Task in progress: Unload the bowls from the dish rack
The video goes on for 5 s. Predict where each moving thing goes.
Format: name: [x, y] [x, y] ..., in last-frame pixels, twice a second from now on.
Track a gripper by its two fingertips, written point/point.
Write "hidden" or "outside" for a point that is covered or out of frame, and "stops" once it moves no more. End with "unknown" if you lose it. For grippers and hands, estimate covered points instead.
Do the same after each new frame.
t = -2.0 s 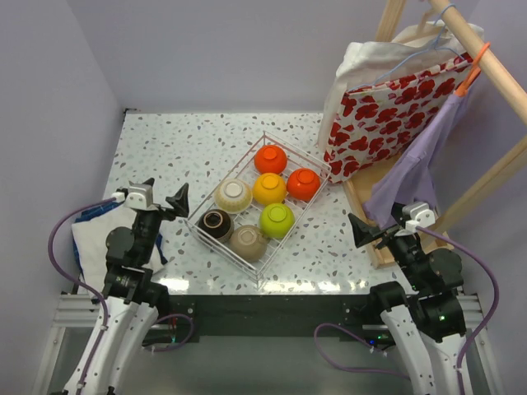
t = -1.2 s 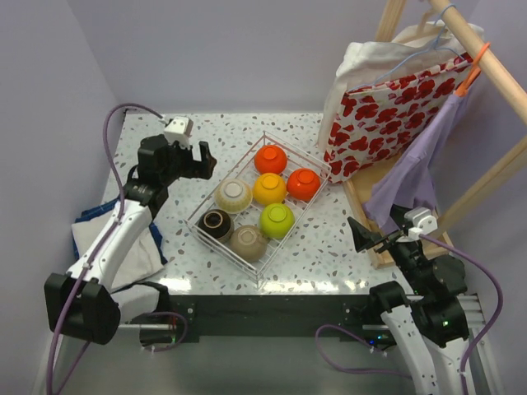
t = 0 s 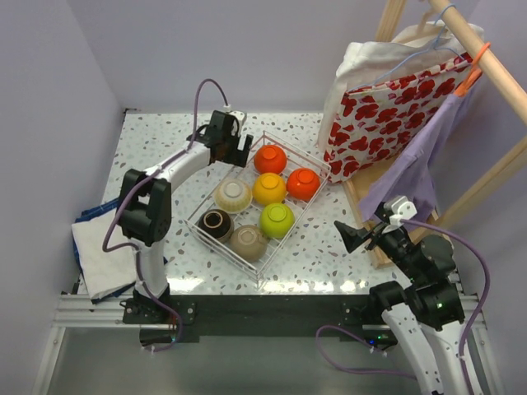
white wire dish rack: [259, 204] [243, 182] [235, 175] [235, 175] [235, 175] [233, 175] [227, 172] [218, 170] [212, 167] stops
lime green bowl: [277, 220] [266, 194] [259, 183] [259, 183] [259, 183] [257, 183] [249, 183] [238, 183] [231, 181] stops
yellow bowl: [269, 189] [250, 168] [240, 160] [240, 160] [240, 160] [238, 160] [233, 160] [227, 158] [224, 154] stops
orange bowl: [270, 159] [242, 142] [227, 137] [227, 137] [227, 137] [227, 136] [224, 134] [223, 132] stops
orange bowl: [303, 184] [280, 156] [266, 145] [266, 145] [266, 145] [265, 145] [262, 146] [257, 147] stops
cream bowl: [233, 196] [218, 181] [211, 178] [211, 178] [211, 178] [209, 177] [201, 174] [195, 169] [190, 163] [190, 163] hidden
black bowl: [215, 225] [210, 212] [207, 209] [207, 209] hidden hidden [191, 202] [181, 198] [174, 190] stops
tan bowl: [248, 243] [246, 222] [245, 212] [245, 212] [245, 212] [245, 212] hidden hidden hidden [204, 207] [204, 207]
robot's left gripper: [218, 153]/[242, 160] [195, 138]/[219, 141] [183, 135]/[208, 137] [174, 123]/[202, 123] [234, 172]/[261, 182] [256, 194]/[279, 211] [237, 197]/[261, 212] [212, 201]/[239, 214] [199, 197]/[226, 208] [201, 172]/[231, 182] [194, 162]/[224, 163]
robot's right gripper: [335, 220]/[362, 200] [328, 225]/[351, 202] [320, 228]/[339, 204] [313, 218]/[330, 196] [303, 210]/[321, 193] [309, 213]/[329, 199] [302, 215]/[320, 202] [284, 218]/[301, 203] [274, 215]/[291, 199] [277, 208]/[298, 192] [286, 203]/[308, 189]

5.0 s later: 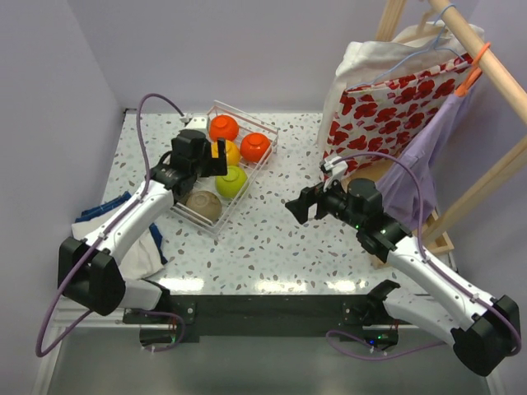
robot's left gripper: [195, 162]/[224, 162] [203, 167]/[229, 165] [212, 171]/[238, 172] [210, 155]/[237, 162] [222, 141]/[248, 150] [215, 144]/[242, 148] [192, 150]/[219, 158] [185, 147]/[210, 158] [185, 150]/[208, 163] stops
robot's right gripper: [286, 203]/[308, 189] [284, 206]/[306, 191] [283, 207]/[304, 193] [280, 210]/[301, 196] [281, 212]/[301, 198] [282, 212]/[302, 197] [283, 215]/[303, 201] [283, 217]/[303, 203] [283, 219]/[303, 205] stops

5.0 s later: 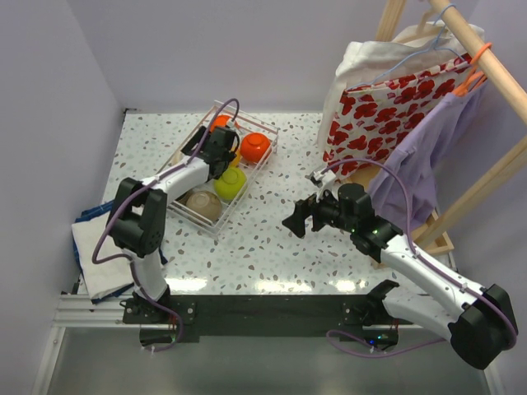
robot's left gripper: [188, 150]/[209, 167] [189, 149]/[209, 167] [191, 152]/[212, 171] [188, 152]/[207, 171] [188, 152]/[207, 170] [185, 151]/[206, 168] [182, 148]/[209, 157] [195, 165]/[221, 162] [208, 180]/[231, 174] [207, 183]/[226, 173] [211, 184]/[230, 173]

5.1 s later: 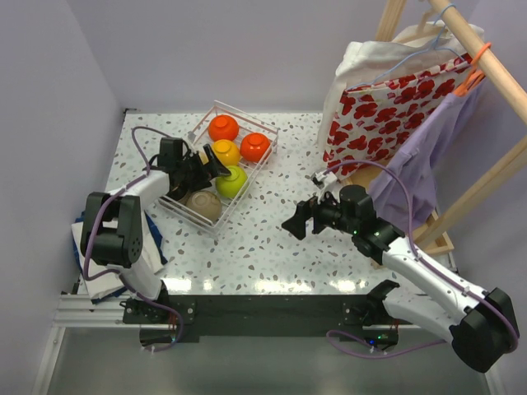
lime green bowl: [231, 181] [231, 181] [231, 181] [232, 180] [233, 177] [231, 173] [225, 169] [237, 167] [240, 170] [244, 179] [254, 186]
robot's left gripper: [212, 184]/[230, 173] [214, 184]/[232, 172] [216, 184]/[234, 172] [217, 183]/[233, 172] [219, 176]/[231, 168] [218, 175]/[231, 166] [209, 168]/[225, 164] [218, 157]/[236, 164] [221, 162]/[237, 177] [228, 172]/[242, 191] [239, 178]/[251, 197]
robot's right gripper: [282, 224]/[301, 211] [282, 226]/[301, 213] [282, 227]/[301, 213] [282, 227]/[301, 214] [283, 228]/[302, 214] [282, 224]/[301, 211] [274, 219]/[293, 205] [273, 210]/[294, 196] [271, 183]/[297, 174] [261, 158]/[289, 153] [256, 172]/[283, 167]

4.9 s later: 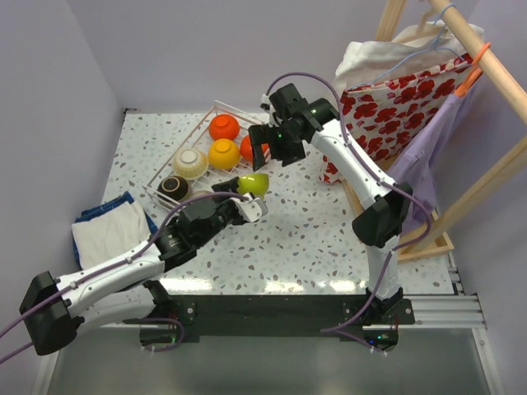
lime green bowl: [253, 185] [260, 192] [262, 195] [266, 199] [272, 202] [285, 201] [281, 199] stops
robot's left gripper: [239, 178]/[251, 198] [247, 182]/[257, 202] [251, 187]/[260, 206] [251, 188]/[262, 212] [256, 195]/[270, 224] [247, 191]/[268, 217] [233, 183]/[257, 203] [218, 165]/[246, 178] [211, 147]/[237, 164] [216, 142]/[231, 166] [221, 142]/[232, 166]
robot's right gripper: [255, 169]/[282, 164] [264, 183]/[280, 179] [274, 187]/[274, 187] [276, 192]/[276, 192] [287, 194]/[287, 194] [293, 197]/[293, 197] [290, 202]/[291, 201] [283, 187]/[294, 184] [288, 202]/[311, 192] [291, 205]/[314, 195] [291, 210]/[314, 199]

